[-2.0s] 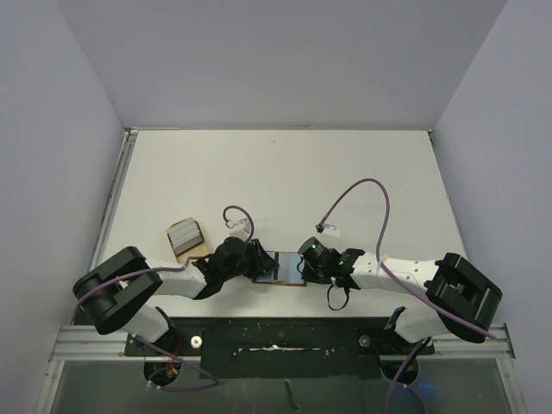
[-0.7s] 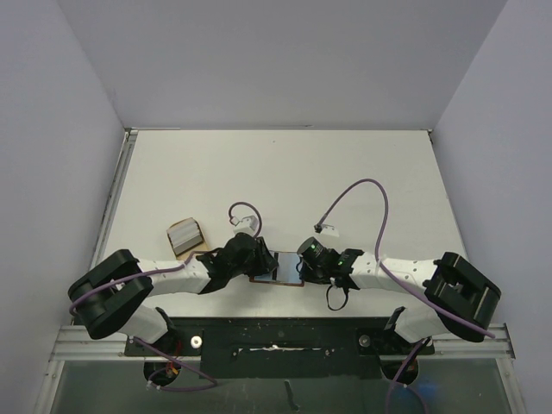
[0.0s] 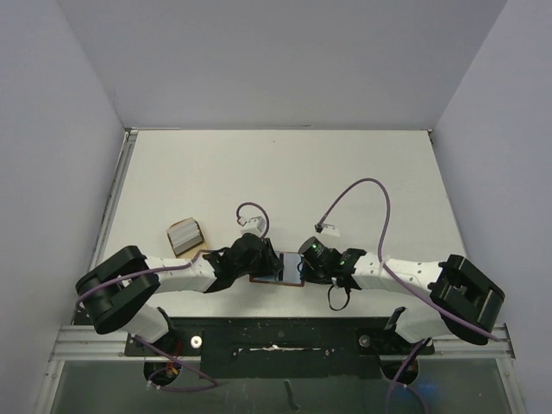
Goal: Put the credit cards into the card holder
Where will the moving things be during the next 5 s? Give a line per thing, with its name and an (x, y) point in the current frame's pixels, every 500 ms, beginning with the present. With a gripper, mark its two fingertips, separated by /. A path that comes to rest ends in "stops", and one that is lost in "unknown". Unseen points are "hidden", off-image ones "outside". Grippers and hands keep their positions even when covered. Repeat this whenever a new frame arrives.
brown card holder with blue sleeves: (278, 268) (281, 267) (285, 266) stops
grey card with black stripe: (276, 267) (281, 266) (287, 265) (292, 264) stops
robot's left gripper: (278, 266)/(282, 265) (280, 265)/(284, 265) (286, 264)/(289, 264) (298, 254)/(303, 253) (268, 223)/(281, 225) (217, 212)/(230, 219) (190, 232)/(202, 240) (182, 232)/(192, 239) stops
robot's right gripper: (301, 274)/(304, 274) (301, 273)/(303, 273) (301, 273)/(303, 273) (312, 266)/(316, 267) (308, 254)/(317, 256) (309, 249)/(318, 250) (312, 247)/(322, 249) (314, 245)/(324, 247) stops

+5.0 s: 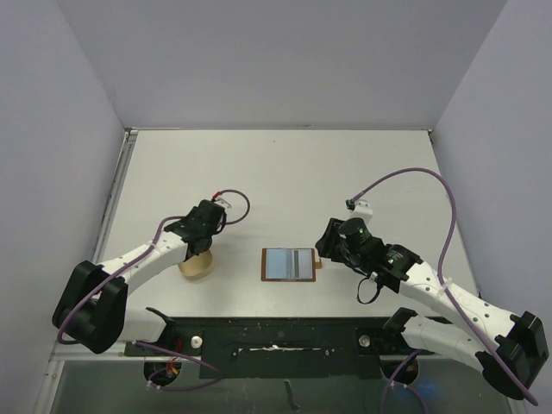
grey card with black stripe: hidden hidden hidden hidden hidden (248, 220) (277, 234) (280, 234) (289, 243) (294, 256) (295, 263)
robot's left gripper: (183, 233)/(190, 238) (187, 233)/(190, 236) (197, 238)/(197, 238) (195, 232)/(195, 232) (201, 222)/(201, 222) (245, 214)/(245, 214) (269, 227)/(269, 227) (268, 226)/(271, 229) (256, 235)/(263, 237) (263, 256)/(266, 257) (265, 266)/(265, 266)
robot's right gripper: (318, 244)/(327, 246) (318, 244)/(328, 246) (318, 241)/(327, 243) (318, 240)/(328, 242) (311, 238)/(321, 239) (294, 222)/(301, 221) (285, 222)/(292, 221) (285, 221)/(285, 221) (294, 231)/(294, 231) (298, 245)/(298, 245) (299, 253)/(299, 253)

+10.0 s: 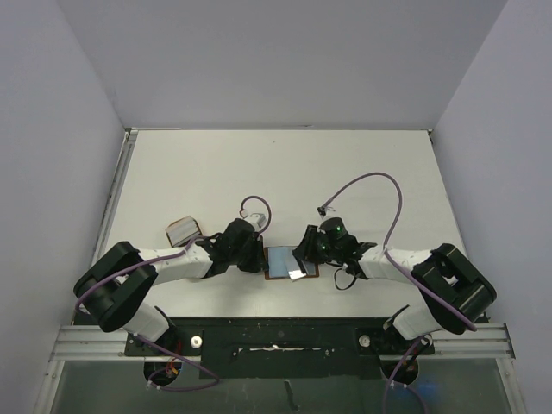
grey card with black stripe: (295, 266) (298, 271) (297, 275) (297, 279) (300, 275) (302, 263) (300, 266) stops
robot's right gripper: (294, 253)/(298, 254) (289, 258)/(298, 259) (291, 261)/(299, 262) (297, 265)/(297, 265) (303, 263)/(303, 263) (307, 251)/(307, 251) (306, 256)/(306, 256) (308, 259)/(308, 259) (300, 259)/(301, 259) (295, 262)/(305, 264) (285, 264)/(295, 265)

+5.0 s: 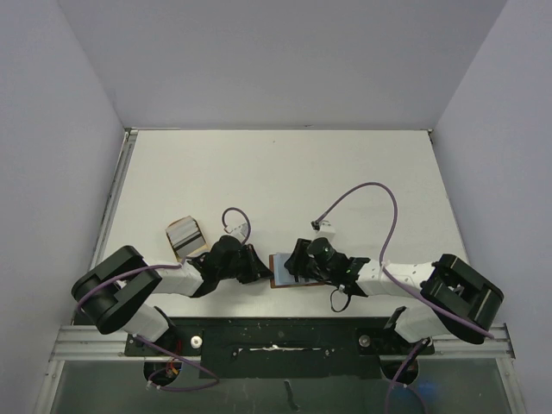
brown card holder with blue sleeves: (297, 270) (287, 270) stops
grey card with black stripe: (292, 268) (280, 267) stops
grey card with black stripe: (301, 268) (291, 270) (292, 267) stops
robot's left gripper: (272, 274)/(272, 274) (263, 265)/(263, 265) (263, 267)/(263, 267) (262, 268)/(263, 267) (260, 260)/(263, 259) (265, 264)/(268, 262) (267, 264)/(270, 263) (266, 265)/(270, 264) (266, 265)/(269, 263) (268, 265)/(271, 264) (272, 262)/(274, 261)
robot's right gripper: (286, 264)/(296, 266) (282, 264)/(288, 265) (282, 257)/(287, 258) (282, 257)/(287, 258) (285, 260)/(288, 260) (283, 262)/(283, 262) stops

